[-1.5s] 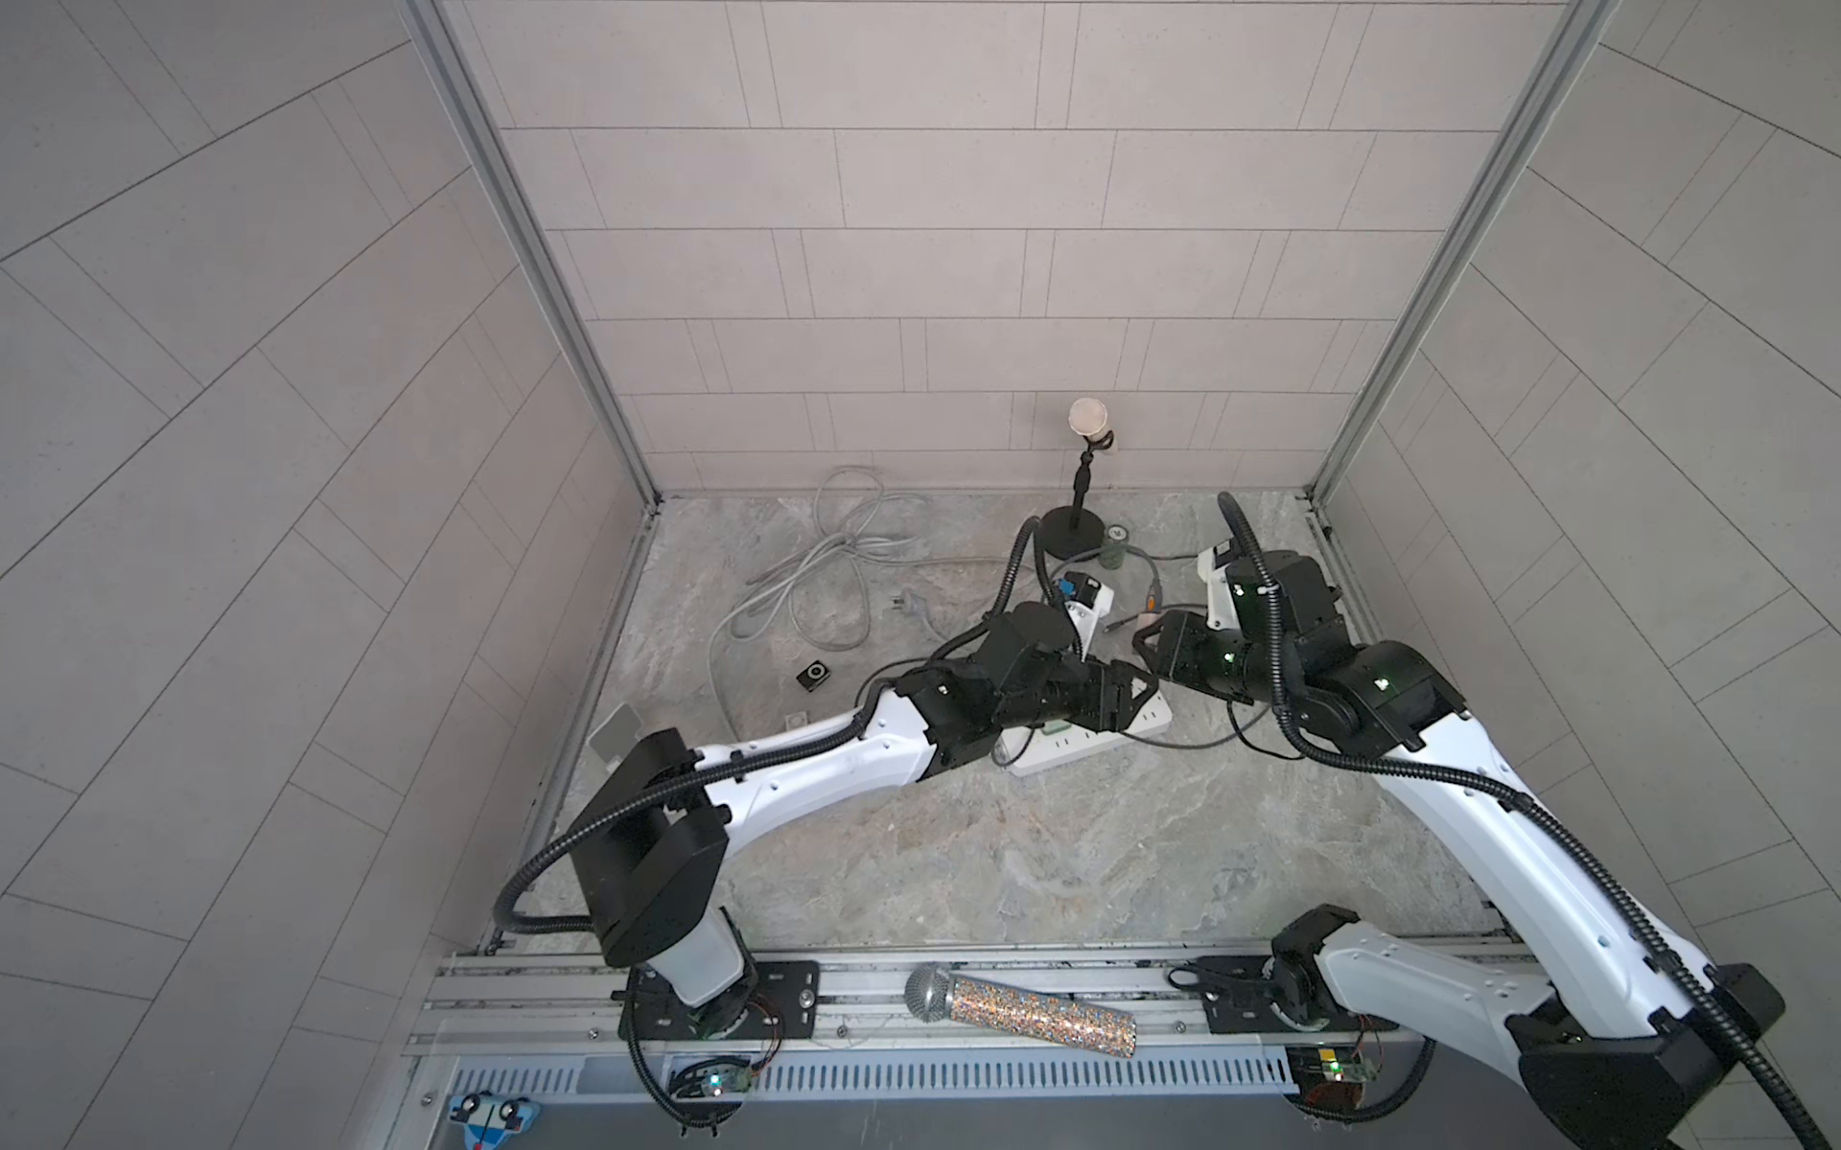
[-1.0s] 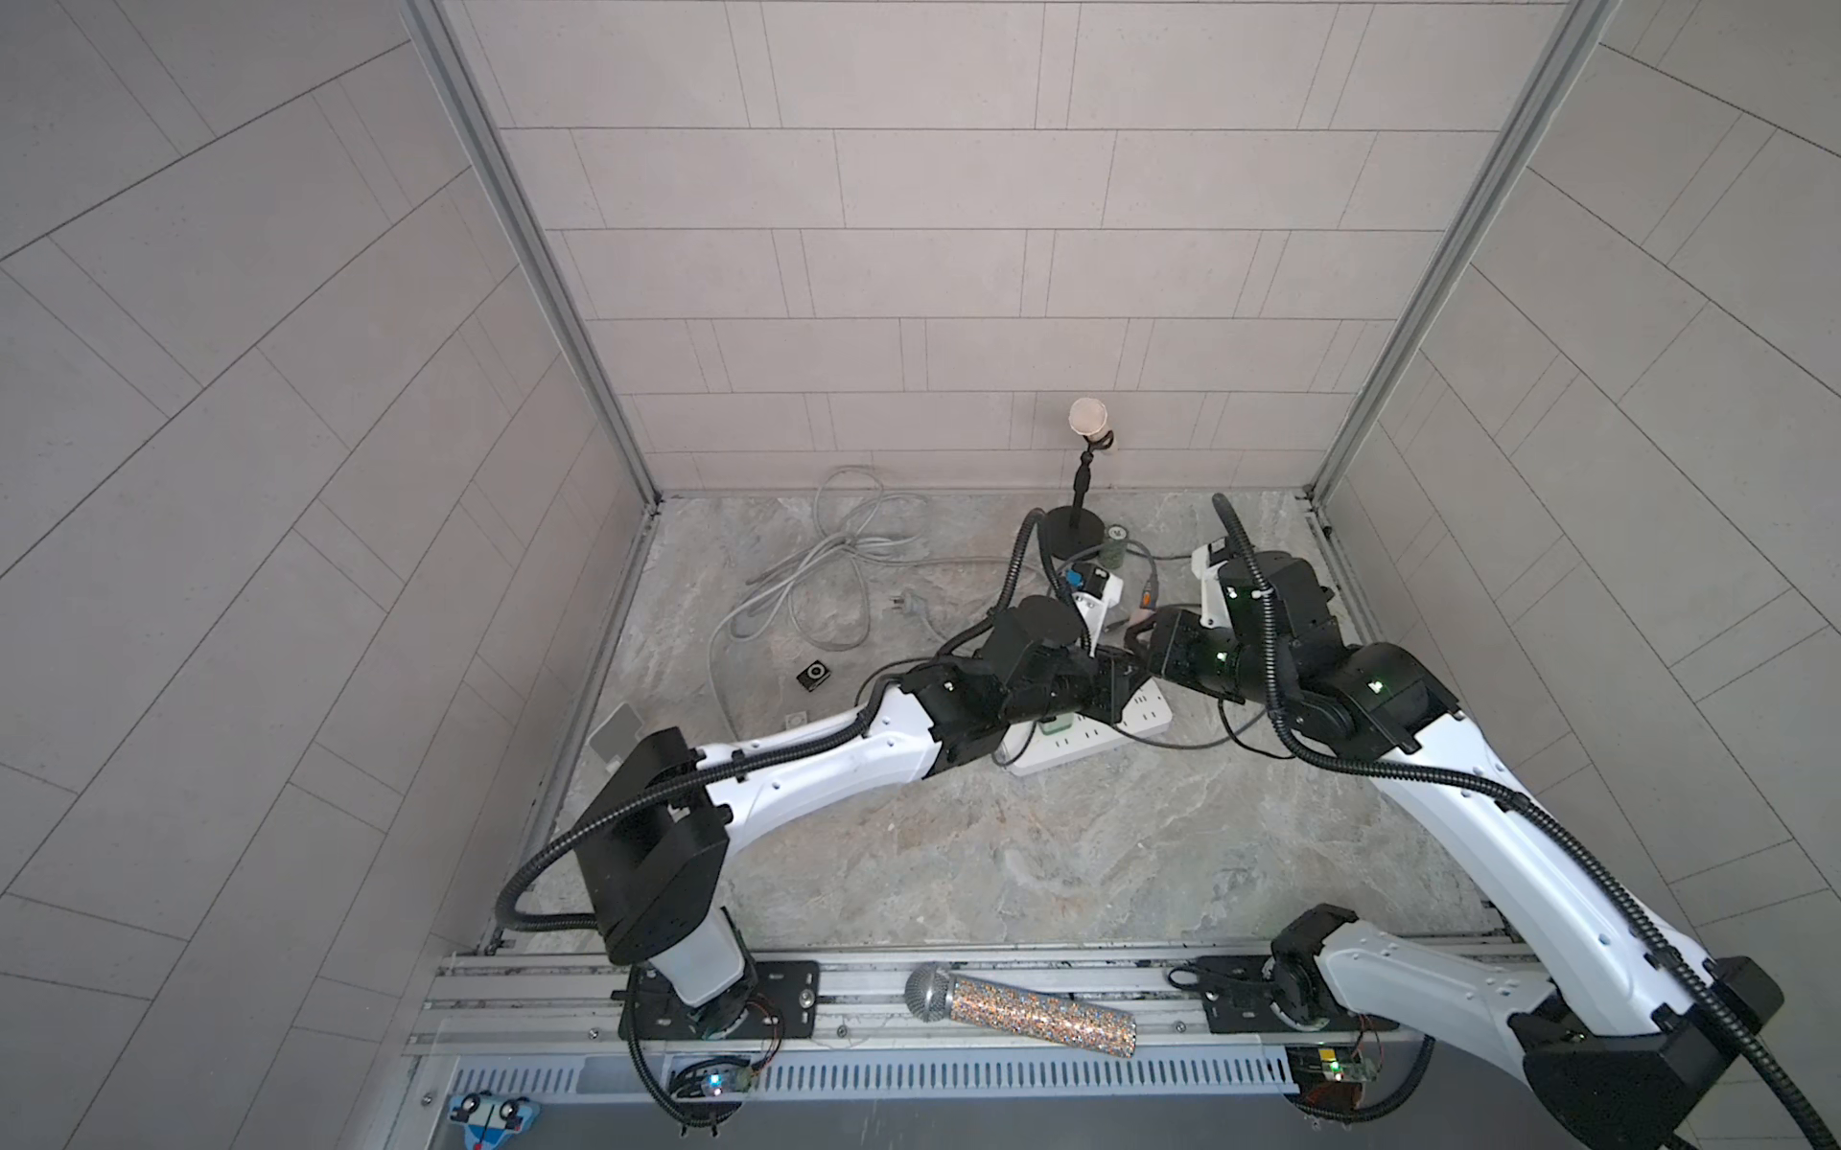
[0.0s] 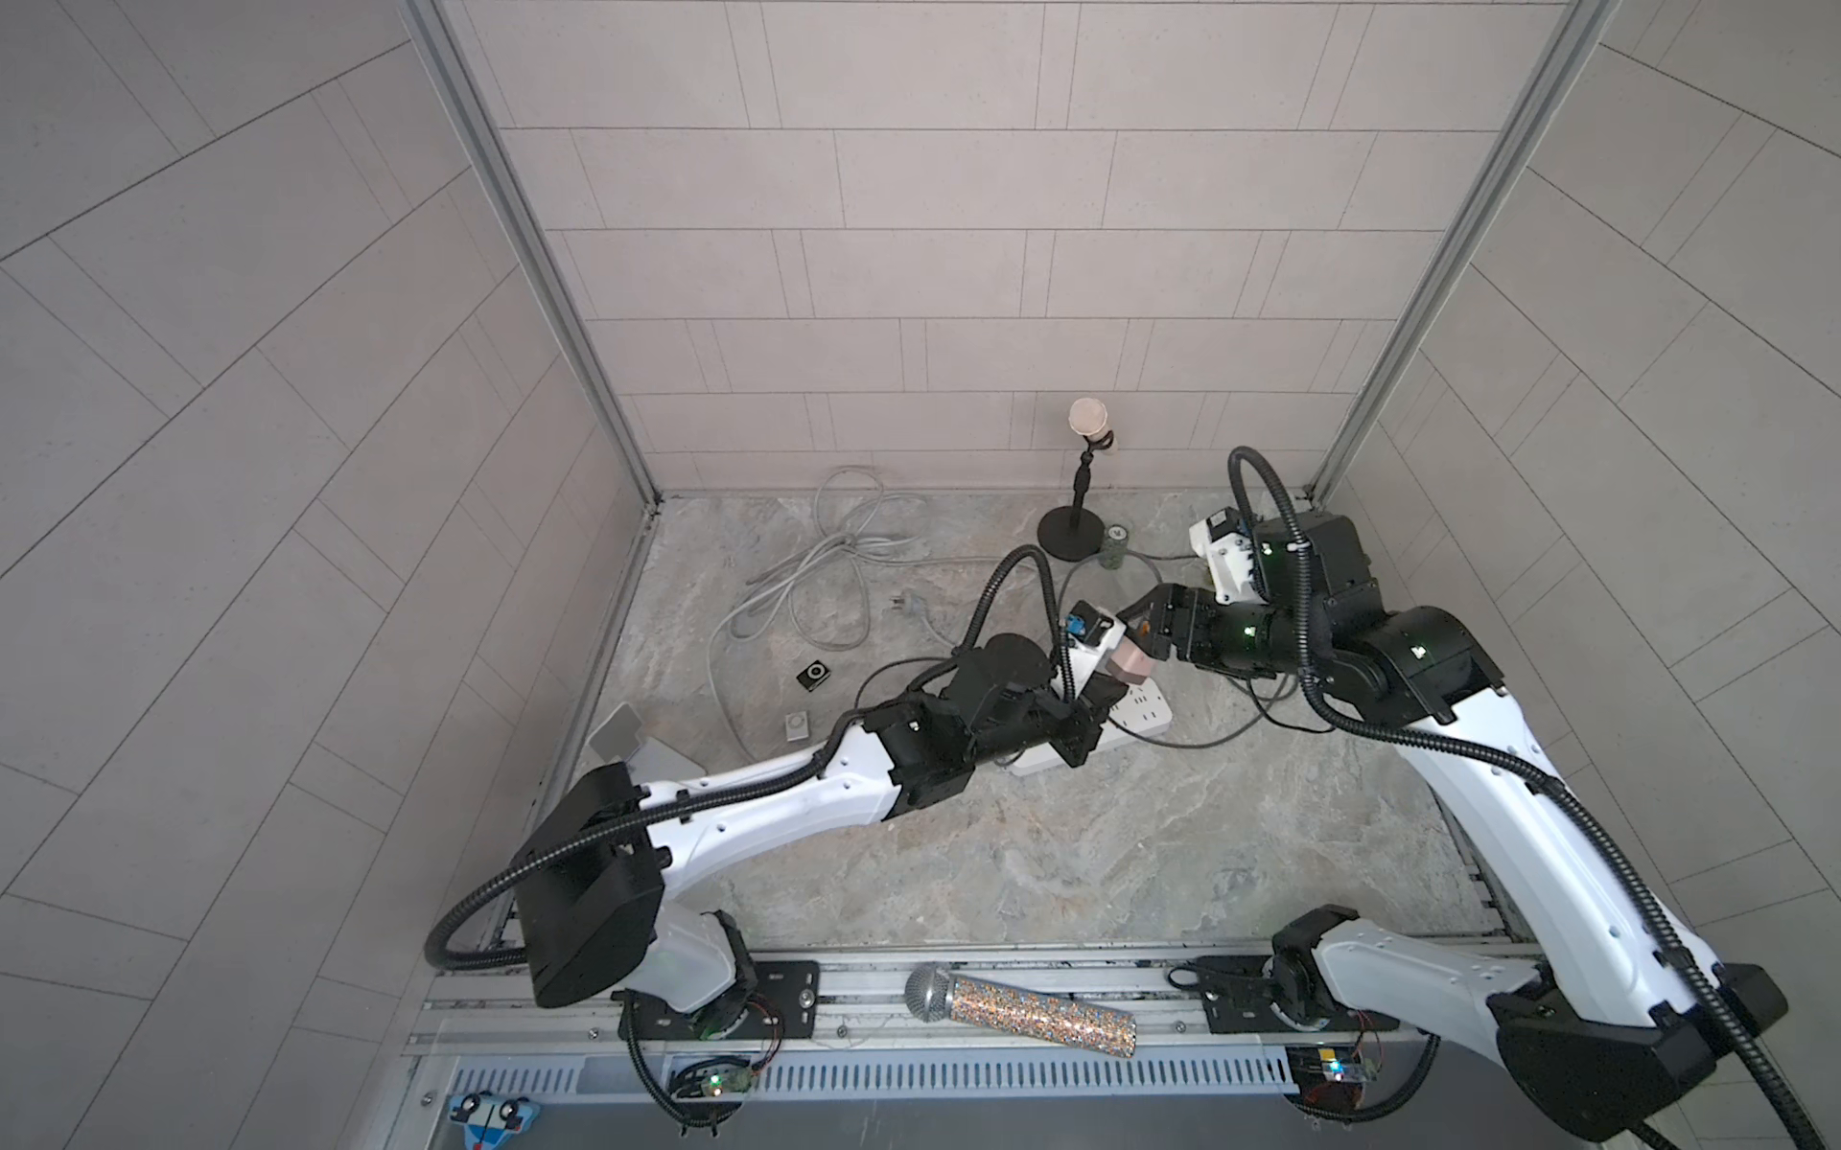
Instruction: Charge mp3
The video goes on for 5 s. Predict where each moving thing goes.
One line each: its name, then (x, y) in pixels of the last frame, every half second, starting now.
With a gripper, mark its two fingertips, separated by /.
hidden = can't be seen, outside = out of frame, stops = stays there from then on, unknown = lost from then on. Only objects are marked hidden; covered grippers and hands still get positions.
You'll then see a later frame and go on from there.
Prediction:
pink USB charger: (1131, 658) (1131, 663) (1131, 667) (1184, 640) hidden hidden hidden hidden hidden hidden hidden
grey charging cable: (1162, 650) (1162, 650) (1162, 650) (1166, 634) (1192, 534) (1184, 503) (1162, 534) (1153, 551) (1137, 560) (1126, 563) (1122, 563)
left gripper: (1125, 678)/(1093, 739) (1125, 681)/(1093, 743) (1125, 684)/(1093, 747) (1106, 675)/(1076, 732) (1041, 641)/(1021, 700) (999, 624)/(984, 688) (988, 630)/(974, 693) (975, 634)/(963, 698) (968, 635)/(957, 699) (959, 634)/(947, 699) (953, 632)/(942, 699)
right gripper: (1122, 618)/(1136, 650) (1123, 624)/(1135, 655) (1125, 630)/(1133, 661) (1178, 614)/(1187, 644) (1261, 507)/(1271, 534) (1216, 542)/(1228, 566) (1147, 638)/(1156, 662) (1121, 686)/(1128, 712) (1106, 695)/(1111, 721) stops

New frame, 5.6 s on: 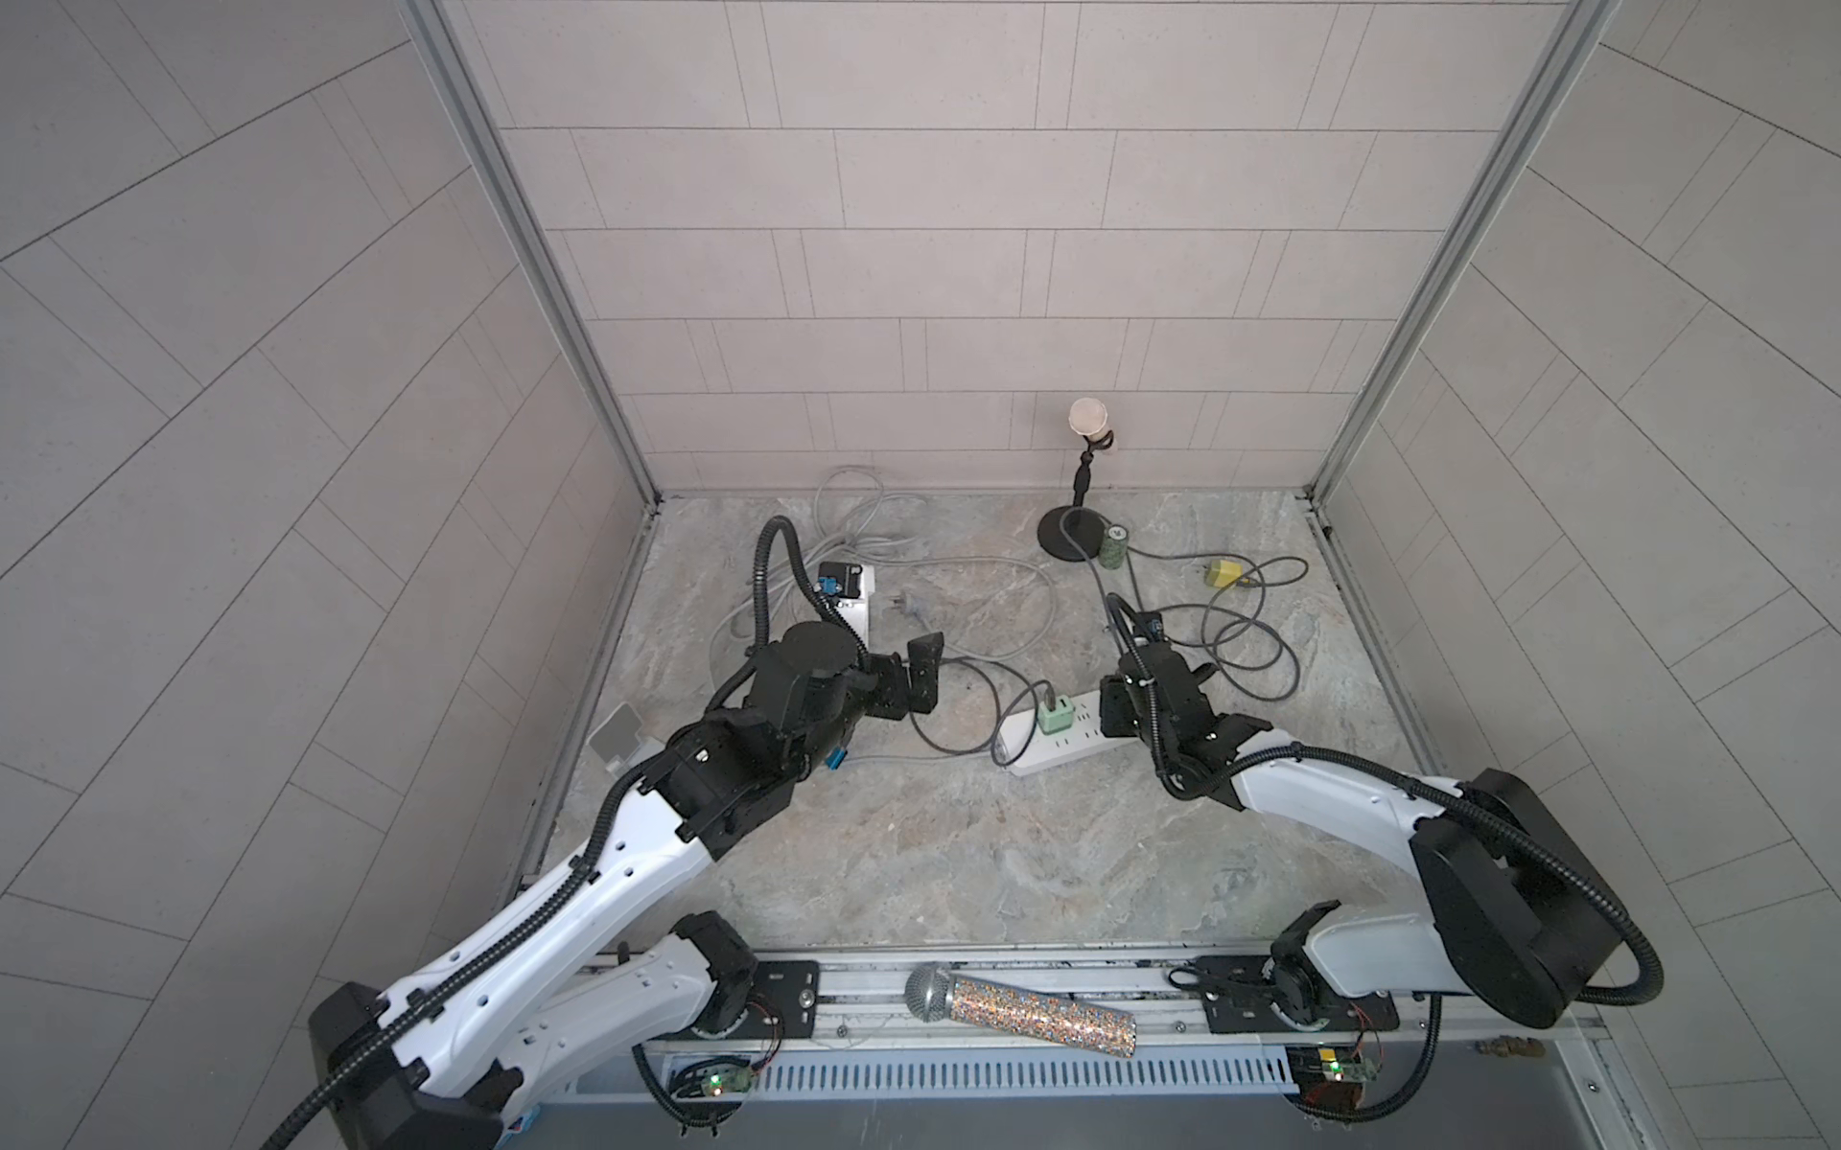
white power strip: (1087, 724) (1087, 724) (1087, 724) (1087, 724) (1075, 729) (1031, 753) (1021, 759) stops
green USB charger: (1056, 716) (1056, 716) (1056, 716) (1056, 716) (1048, 718) (1002, 739) (984, 742) stops
left gripper: (941, 632)/(932, 699) (937, 632)/(928, 700) (933, 632)/(924, 701) (930, 637)/(921, 704) (954, 698)/(943, 744) (948, 742)/(939, 783) (945, 739)/(936, 780) (937, 710)/(928, 753) (928, 695)/(919, 741) (940, 635)/(927, 688) (987, 612)/(967, 661)
right gripper: (1102, 696)/(1108, 722) (1096, 697)/(1109, 716) (1091, 698)/(1110, 711) (1090, 699)/(1110, 710) (1085, 706)/(1105, 715) (1047, 735)/(1072, 733) (1030, 745)/(1062, 739) (1030, 747)/(1062, 741) (1044, 747)/(1071, 739) (1185, 660)/(1183, 691) (1194, 549)/(1191, 589)

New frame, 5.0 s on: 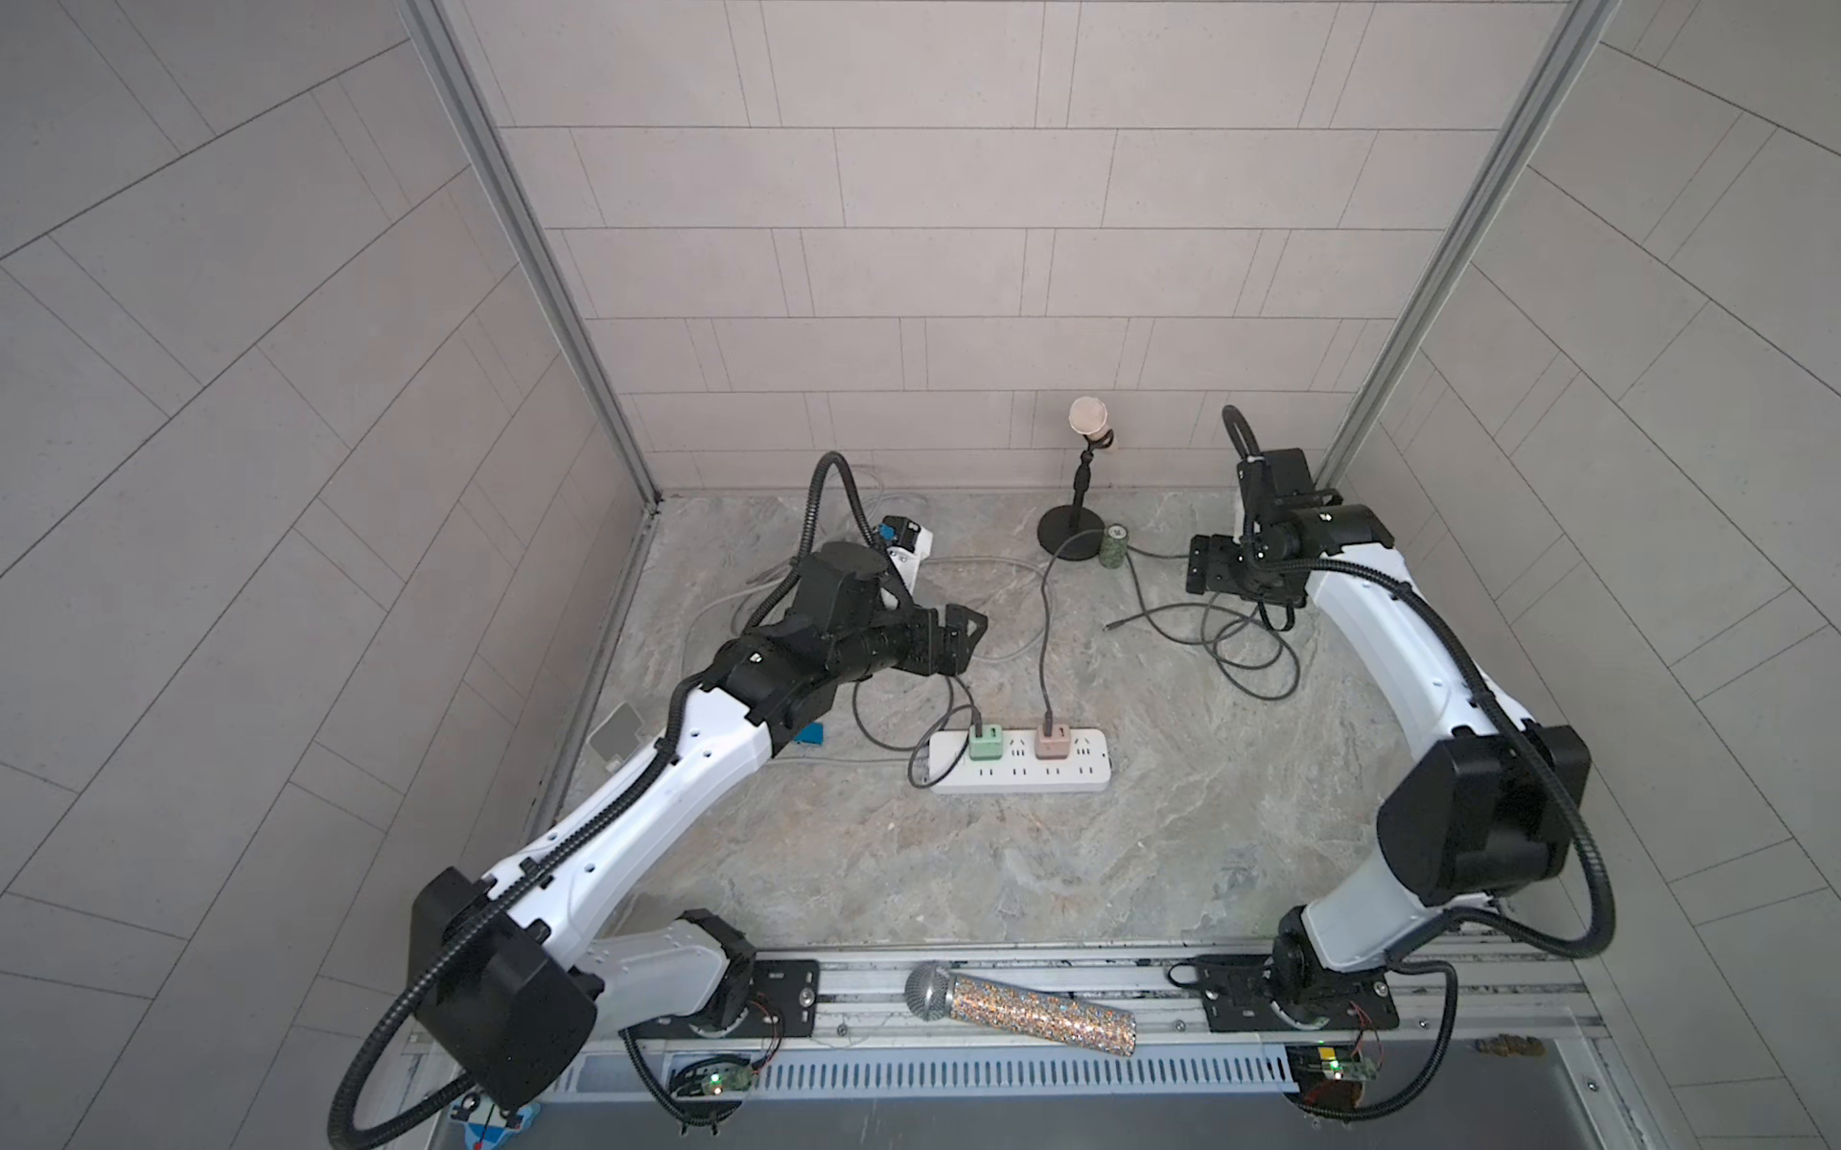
grey charging cable: (1099, 586) (1099, 586) (1099, 586) (1109, 599) (1126, 609) (1128, 620) (1112, 634) (1104, 640) (1099, 647) (1095, 654) (1091, 660)
left gripper: (987, 612)/(967, 661) (997, 625)/(975, 667) (1001, 628)/(978, 668) (1077, 597)/(1051, 639) (1155, 565)/(1129, 608) (1172, 549)/(1151, 594) (1148, 533)/(1134, 580) (1123, 514)/(1119, 557) (1084, 524)/(1094, 570) (1053, 534)/(1071, 580) (1054, 546)/(1063, 576)
right gripper: (1194, 549)/(1191, 589) (1227, 555)/(1222, 589) (1235, 566)/(1227, 596) (1247, 560)/(1245, 578) (1238, 555)/(1241, 566) (1200, 565)/(1204, 576) (1165, 586)/(1171, 597) (1154, 607)/(1159, 618) (1154, 607)/(1159, 618) (1151, 613)/(1157, 625) (1139, 646)/(1145, 657)

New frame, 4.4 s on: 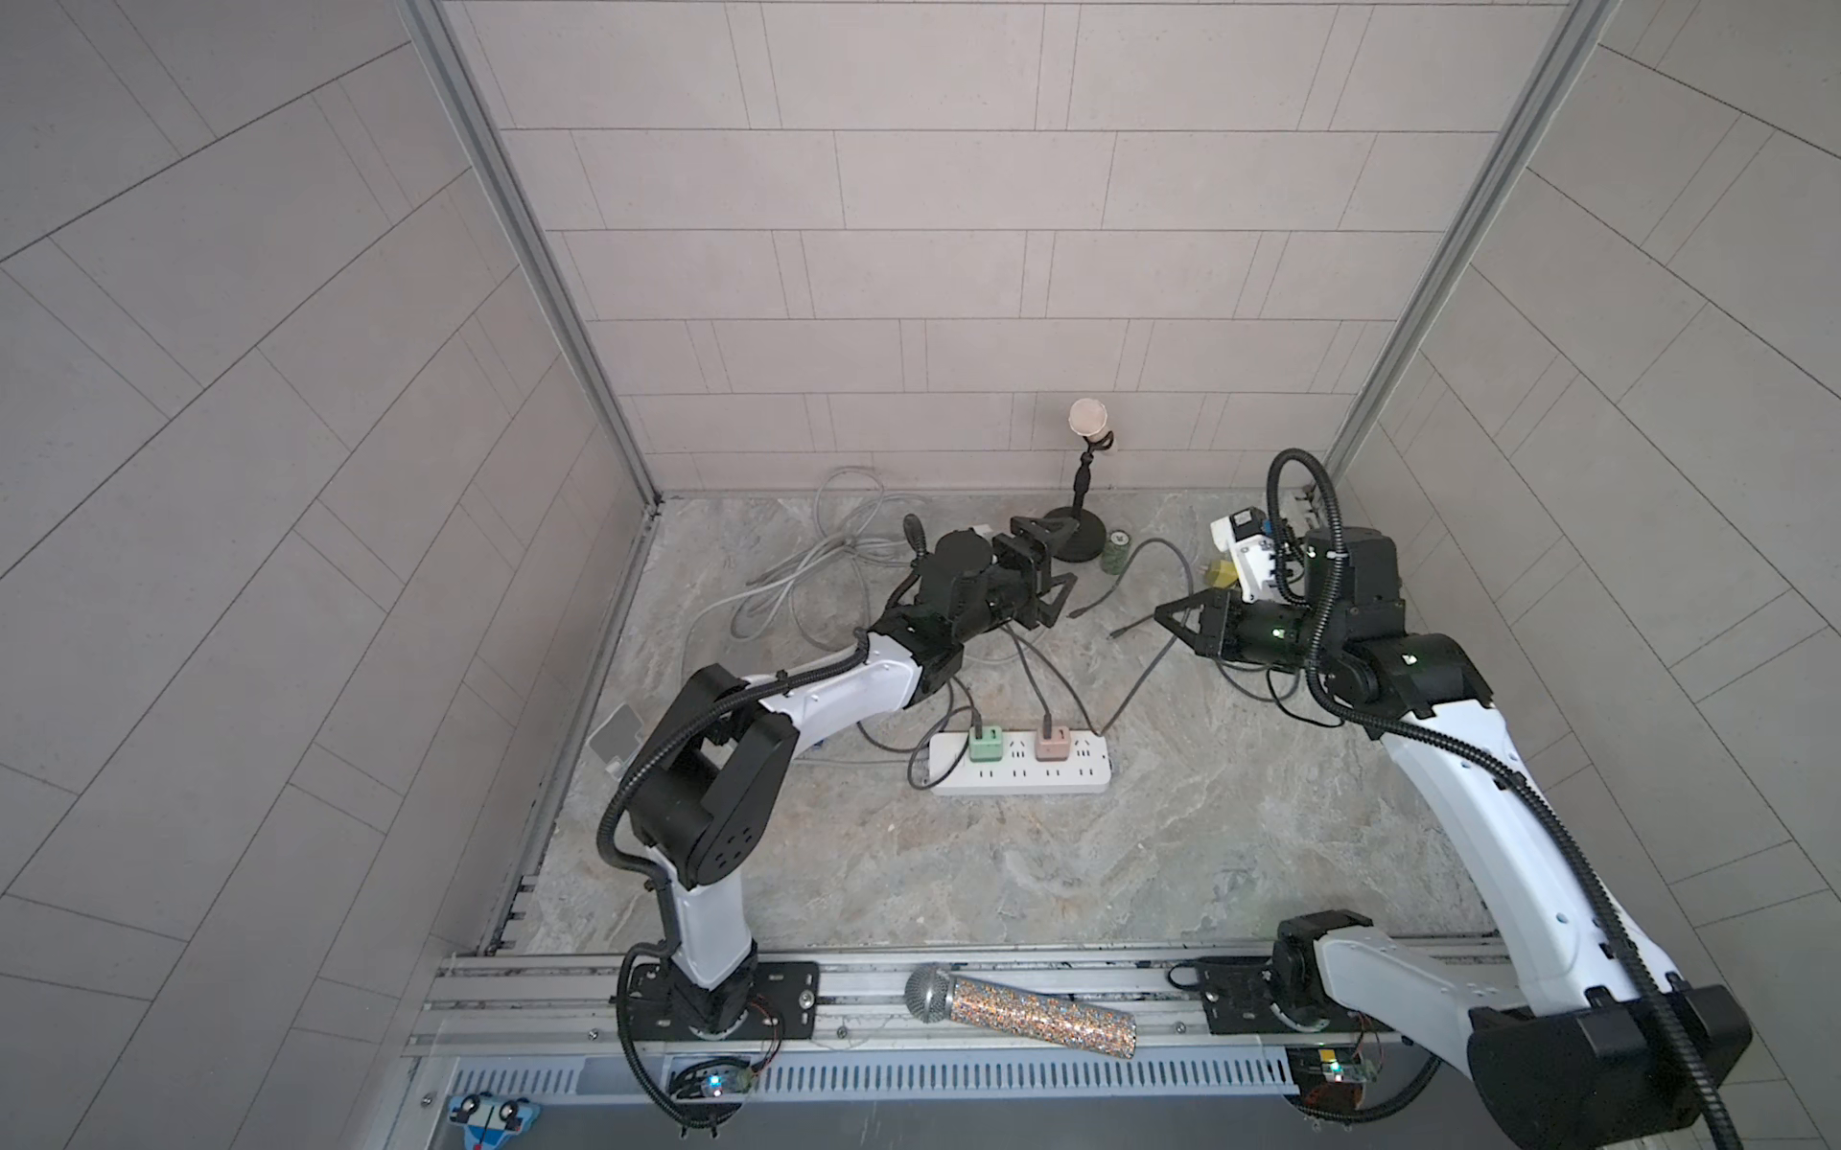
grey charging cable: (1096, 653) (1092, 659) (1088, 666) (1069, 681) (1053, 698) (1049, 704) (1056, 707) (1070, 716) (1067, 716) (1057, 716) (1043, 716)
left gripper: (1053, 532)/(1073, 581) (1054, 544)/(1065, 577) (1055, 555)/(1057, 573) (1040, 532)/(1033, 558) (1053, 530)/(1040, 563) (1064, 538)/(1052, 569) (1054, 538)/(1043, 568) (999, 506)/(981, 553) (1020, 541)/(1003, 580) stops
right gripper: (1154, 607)/(1159, 618) (1142, 639)/(1147, 651) (1130, 672)/(1136, 683) (1114, 642)/(1117, 655) (1076, 615)/(1079, 628) (1060, 603)/(1064, 614) (1067, 606)/(1073, 617) (1092, 638)/(1098, 650) (1085, 640)/(1090, 651) (1079, 631)/(1084, 642) (1073, 617)/(1076, 629)

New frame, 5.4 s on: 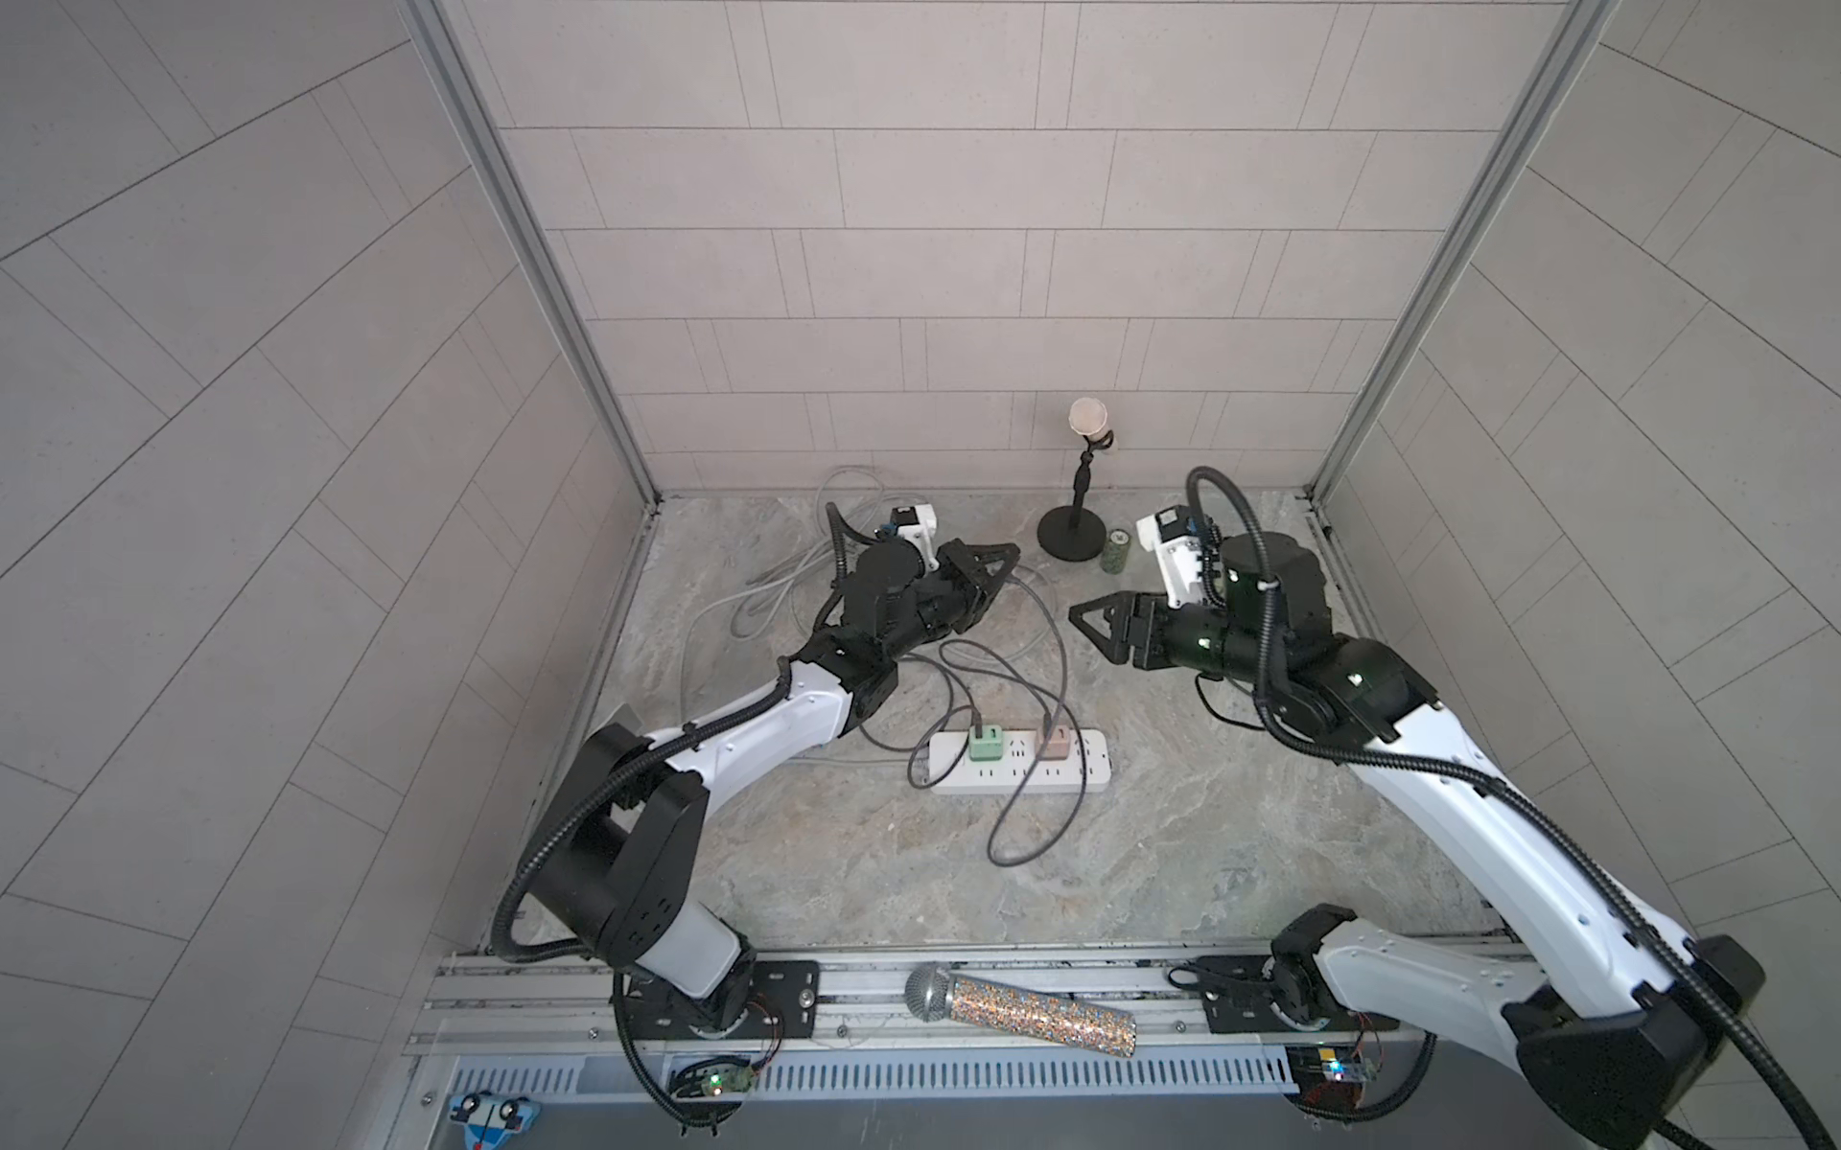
left gripper: (1018, 549)/(1010, 569) (1039, 515)/(1024, 555) (1050, 515)/(1030, 563) (1007, 509)/(992, 549) (1021, 535)/(1002, 578) (1036, 561)/(1015, 604) (1040, 578)/(1015, 612) (1034, 571)/(1013, 600) (1021, 541)/(1008, 570) stops
right gripper: (1067, 607)/(1070, 618) (1082, 549)/(1087, 563) (1041, 572)/(1044, 584) (1056, 595)/(1059, 607) (1065, 612)/(1074, 625) (1059, 661)/(1067, 673) (1033, 671)/(1042, 683) (1030, 641)/(1037, 654) (1039, 584)/(1045, 598) (1005, 590)/(1010, 610) (1017, 570)/(1020, 602)

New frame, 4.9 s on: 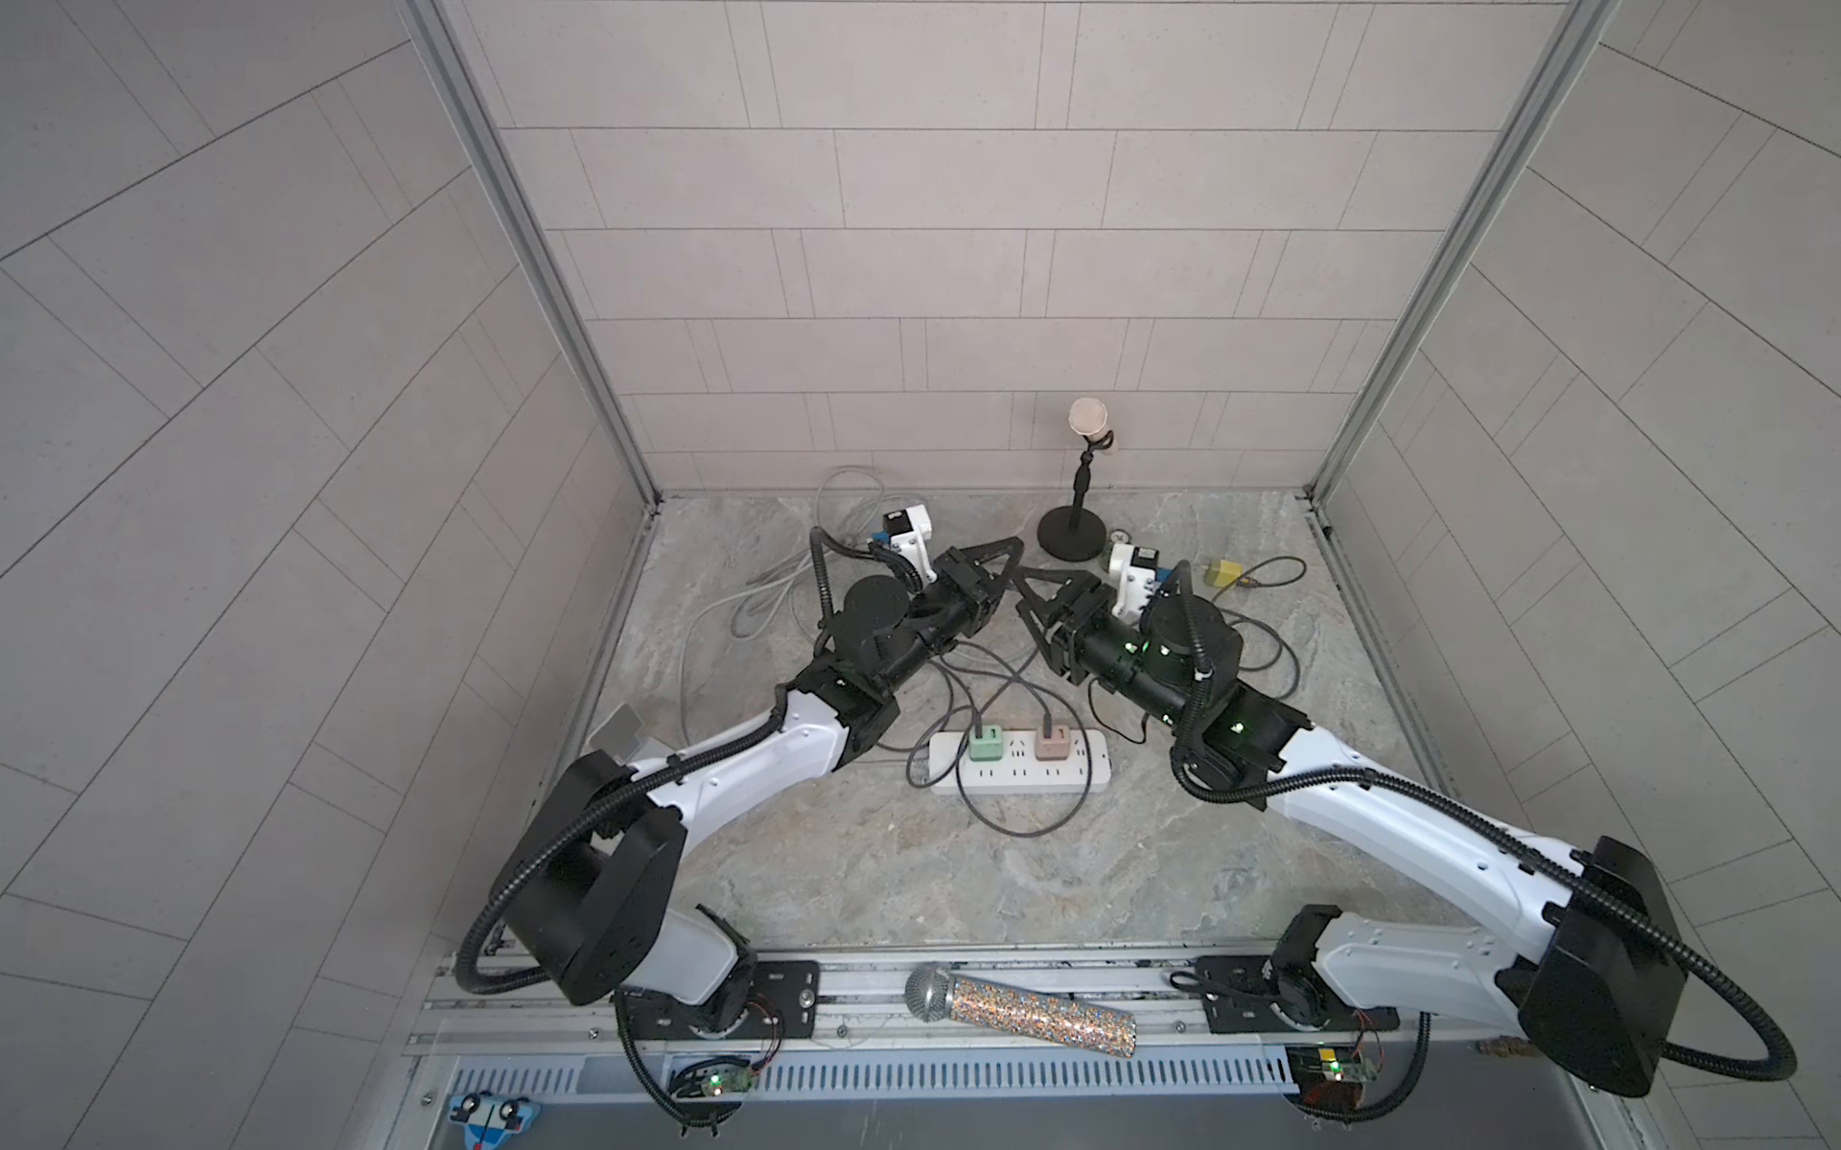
left gripper: (1021, 538)/(1013, 566) (1030, 543)/(1024, 563) (1024, 552)/(1021, 569) (1042, 567)/(1038, 583) (1057, 577)/(1051, 591) (1062, 574)/(1057, 589) (1062, 570)/(1058, 593) (970, 570)/(975, 610) (798, 609)/(826, 636) (800, 659)/(815, 682) (800, 670)/(831, 655)
right gripper: (1015, 569)/(1018, 604) (1030, 575)/(1033, 589) (1064, 589)/(1070, 601) (1064, 594)/(1069, 606) (1064, 597)/(1066, 609) (1062, 597)/(1064, 608) (1063, 604)/(1067, 615) (1083, 615)/(1088, 627) (1108, 623)/(1111, 634) (1093, 627)/(1096, 638) (1093, 630)/(1096, 641)

